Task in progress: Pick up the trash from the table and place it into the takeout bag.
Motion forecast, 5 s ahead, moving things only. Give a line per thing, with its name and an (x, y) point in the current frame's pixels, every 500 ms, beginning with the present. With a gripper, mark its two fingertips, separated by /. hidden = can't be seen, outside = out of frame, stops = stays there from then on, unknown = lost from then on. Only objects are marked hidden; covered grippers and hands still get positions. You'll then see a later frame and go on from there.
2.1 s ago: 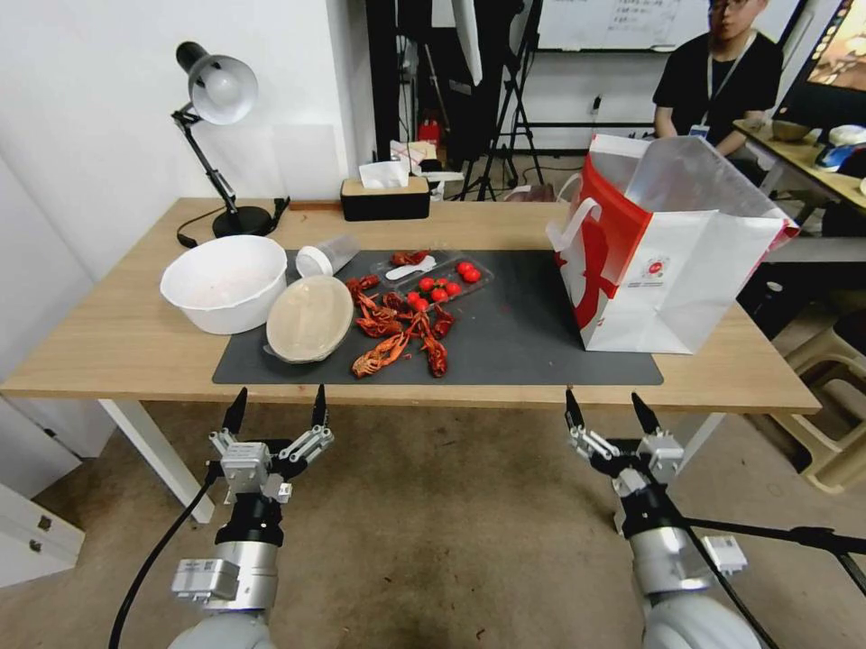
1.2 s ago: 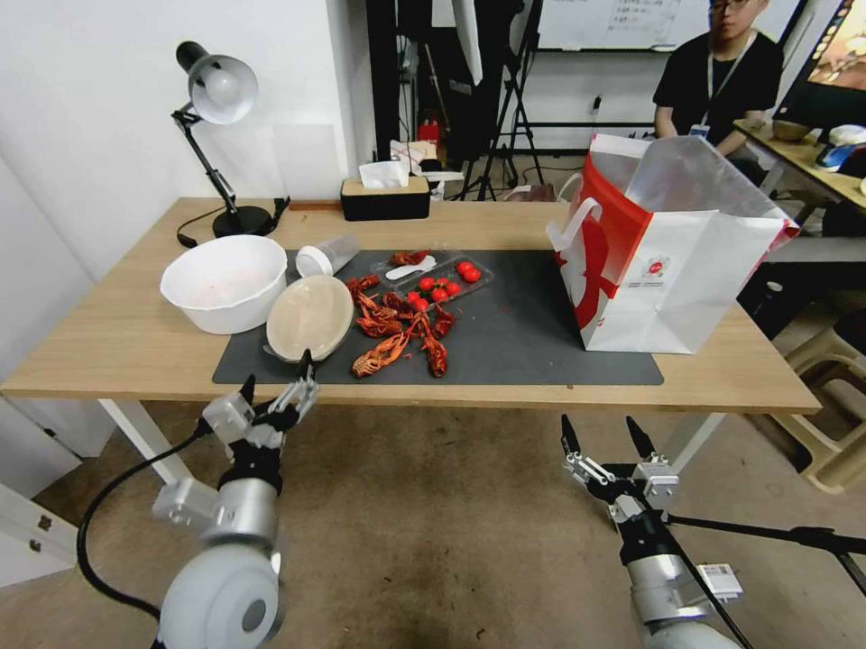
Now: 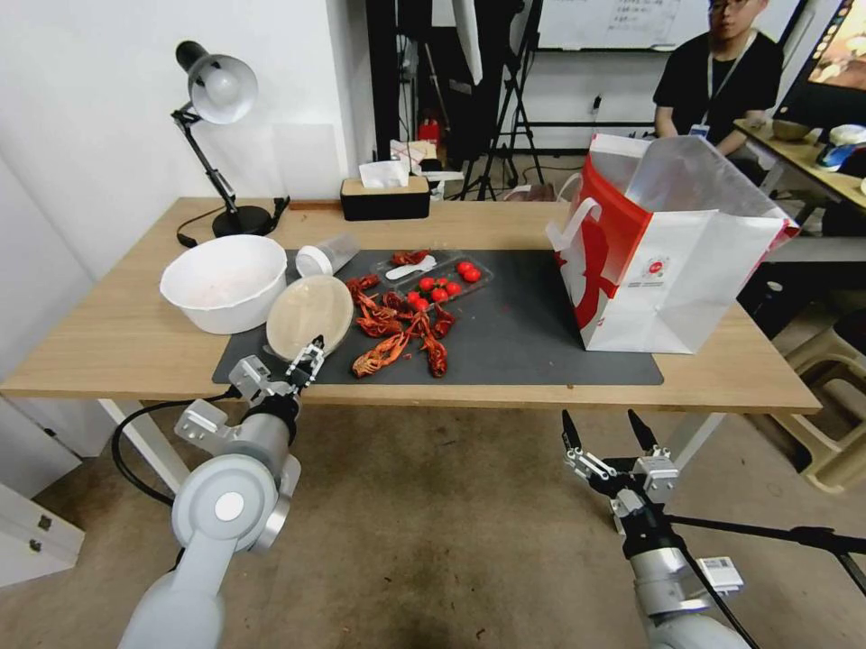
beige oval takeout bowl: (309, 319) (313, 312) (313, 289) (340, 233) (389, 219) (410, 176) (490, 150) (592, 118) (682, 108) (720, 112) (736, 127)
robot's left gripper: (303, 370)/(324, 340) (312, 353)/(315, 348) (310, 340)/(310, 340) (328, 288)/(328, 288) (357, 275)/(357, 275) (366, 228)/(366, 228) (388, 220)/(388, 220) (465, 195)/(465, 195) (583, 158)/(583, 158) (644, 138)/(645, 139) (660, 137)/(665, 144)
robot's right gripper: (628, 413)/(565, 413) (630, 411)/(567, 412) (620, 408)/(557, 410) (618, 412)/(555, 415) (626, 417)/(562, 419) (627, 418)/(561, 420) (630, 419)/(563, 421) (644, 422)/(576, 421) (662, 427)/(591, 423) (674, 432)/(603, 426) (674, 429)/(604, 424)

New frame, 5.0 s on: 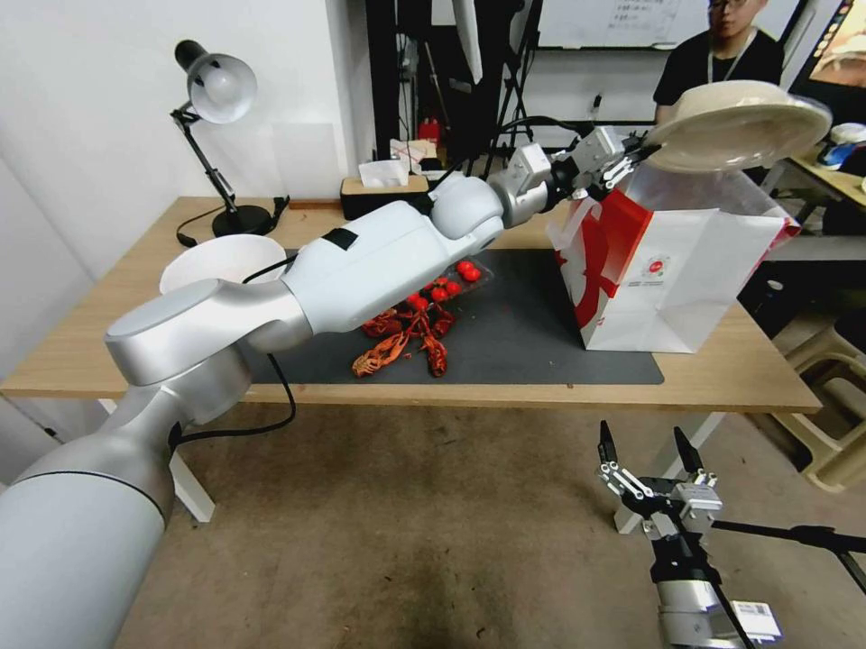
beige oval takeout bowl: (736, 127) (677, 223) hidden hidden hidden hidden hidden hidden hidden hidden hidden
robot's left gripper: (660, 137)/(665, 144) (621, 111)/(650, 149) (528, 115)/(582, 147) (432, 159)/(491, 176) (343, 227)/(402, 234) (289, 283)/(349, 284) (258, 334)/(320, 330) (245, 357)/(308, 352) (262, 340)/(322, 335) (277, 270)/(333, 274) (309, 226)/(358, 242)
robot's right gripper: (674, 429)/(604, 424) (675, 430)/(604, 425) (673, 431)/(603, 425) (672, 428)/(602, 422) (669, 426)/(599, 421) (657, 426)/(588, 424) (655, 423)/(585, 422) (650, 421)/(581, 421) (651, 419)/(582, 419) (640, 416)/(572, 417) (635, 415)/(568, 416)

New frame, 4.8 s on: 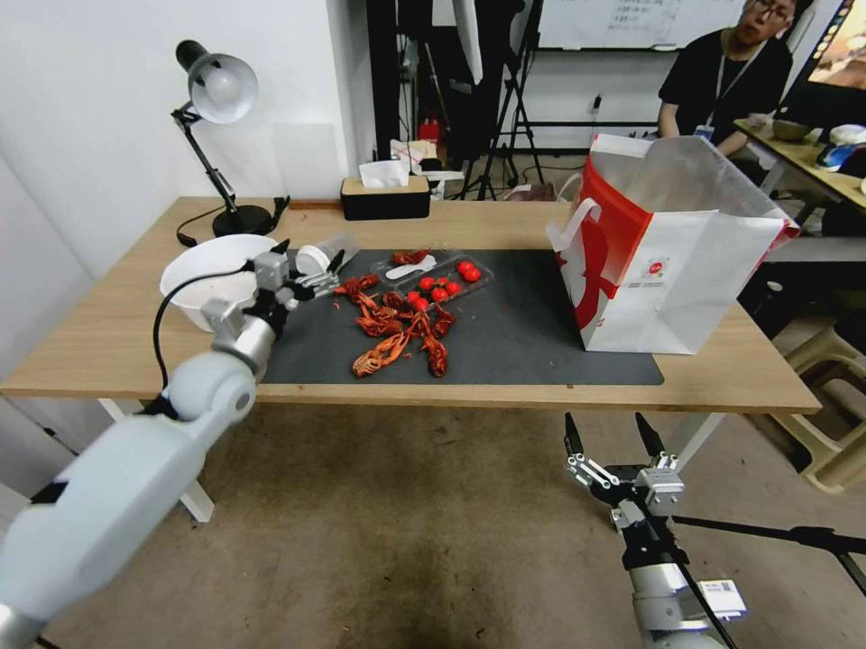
clear plastic cup with white lid: (326, 258) (326, 258) (326, 258) (326, 258) (326, 258) (326, 258) (326, 258) (327, 258) (329, 258) (329, 251) (359, 196)
robot's left gripper: (300, 234)/(351, 247) (316, 211)/(360, 234) (317, 224)/(358, 245) (311, 225)/(352, 248) (307, 235)/(346, 259) (304, 241)/(343, 266) (309, 243)/(347, 268) (307, 244)/(344, 270) (314, 250)/(339, 268) (323, 246)/(334, 254) (355, 193)/(355, 193)
robot's right gripper: (635, 415)/(567, 416) (643, 417)/(574, 417) (644, 419)/(576, 419) (649, 422)/(581, 421) (650, 422)/(582, 421) (653, 421)/(585, 420) (654, 420)/(586, 419) (655, 420)/(587, 418) (653, 418)/(586, 416) stops

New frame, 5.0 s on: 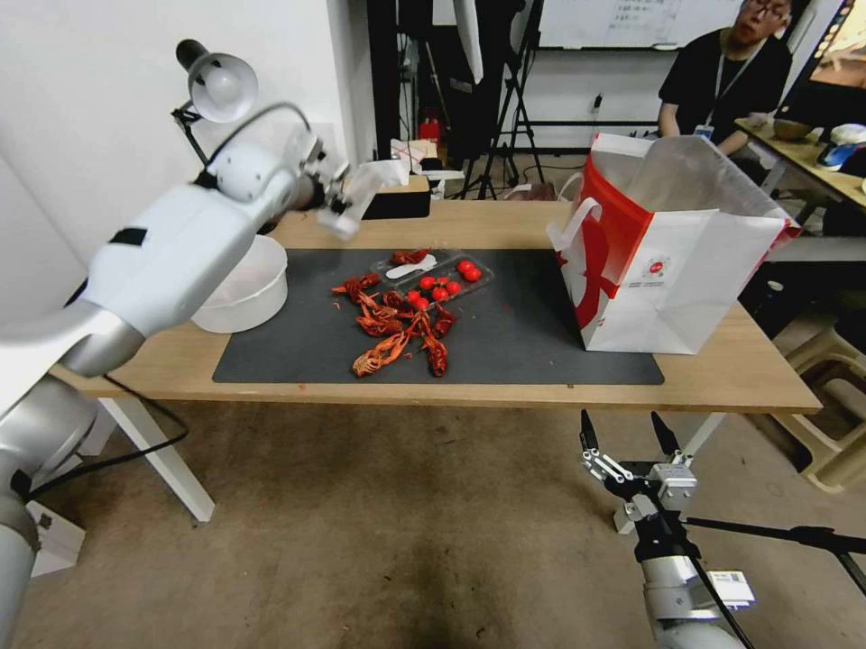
clear plastic cup with white lid: (350, 201) (472, 124) (605, 59) (744, 64) (722, 135) (698, 176) hidden hidden hidden hidden hidden
robot's left gripper: (353, 197)/(353, 197) (468, 108)/(468, 109) (628, 47)/(628, 47) (747, 58)/(747, 58) (722, 143)/(722, 143) (693, 148)/(719, 162) (670, 125)/(730, 157) (539, 110)/(607, 129) (440, 161)/(504, 175) (339, 244)/(399, 252) (297, 289)/(359, 292)
robot's right gripper: (651, 414)/(583, 413) (649, 414)/(582, 413) (652, 416)/(584, 415) (659, 419)/(590, 416) (663, 420)/(595, 416) (667, 420)/(598, 417) (659, 418)/(591, 415) (660, 421)/(591, 418) (660, 420)/(591, 418) (645, 418)/(577, 418) (640, 417)/(572, 418)

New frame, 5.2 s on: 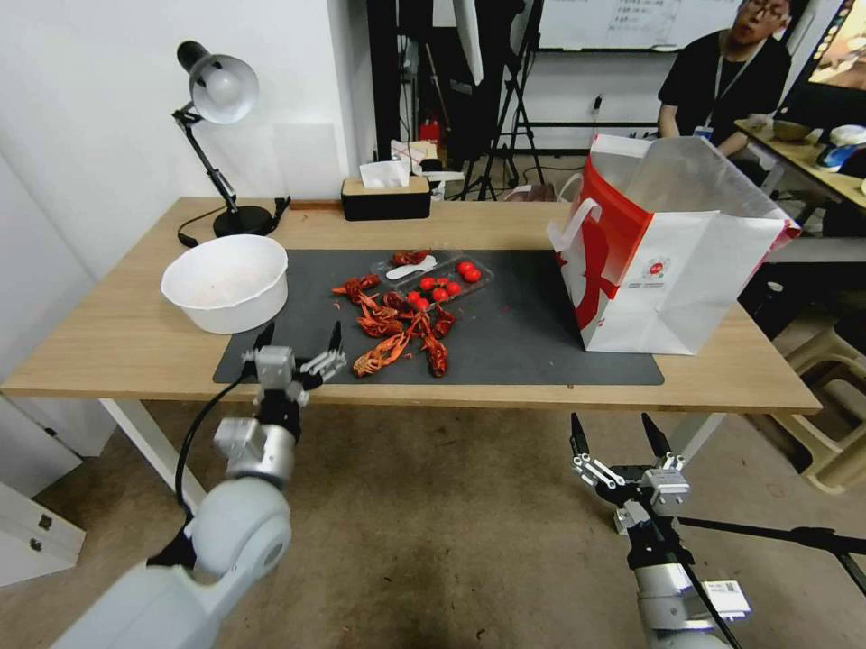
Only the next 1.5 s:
robot's left gripper: (284, 307)/(347, 308) (262, 364)/(326, 361) (243, 415)/(309, 409) (247, 416)/(313, 411)

